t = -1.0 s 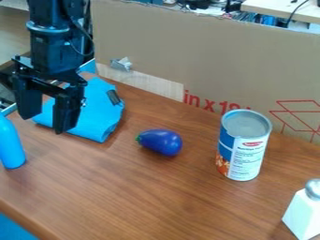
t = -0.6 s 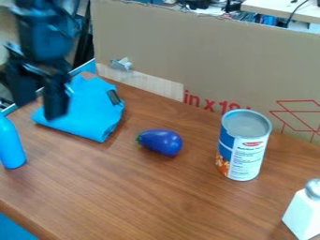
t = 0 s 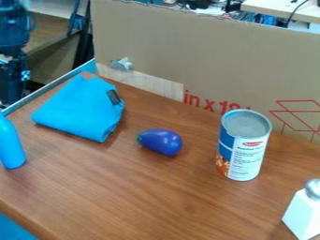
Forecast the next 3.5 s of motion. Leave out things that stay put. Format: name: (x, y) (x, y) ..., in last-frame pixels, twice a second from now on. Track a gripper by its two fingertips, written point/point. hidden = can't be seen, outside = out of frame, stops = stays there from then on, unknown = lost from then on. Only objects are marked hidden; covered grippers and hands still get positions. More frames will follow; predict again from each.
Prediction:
blue plastic bottle: (7, 137) (7, 137) (7, 137) (48, 111) (139, 148) (153, 158) (168, 169) (182, 180)
black robot gripper: (0, 92)/(9, 103) (0, 108)/(5, 119) (0, 120)/(7, 128) (35, 88)/(44, 94) (131, 125)/(138, 133) (131, 120)/(146, 132) (132, 116)/(154, 132) (132, 111)/(161, 131)

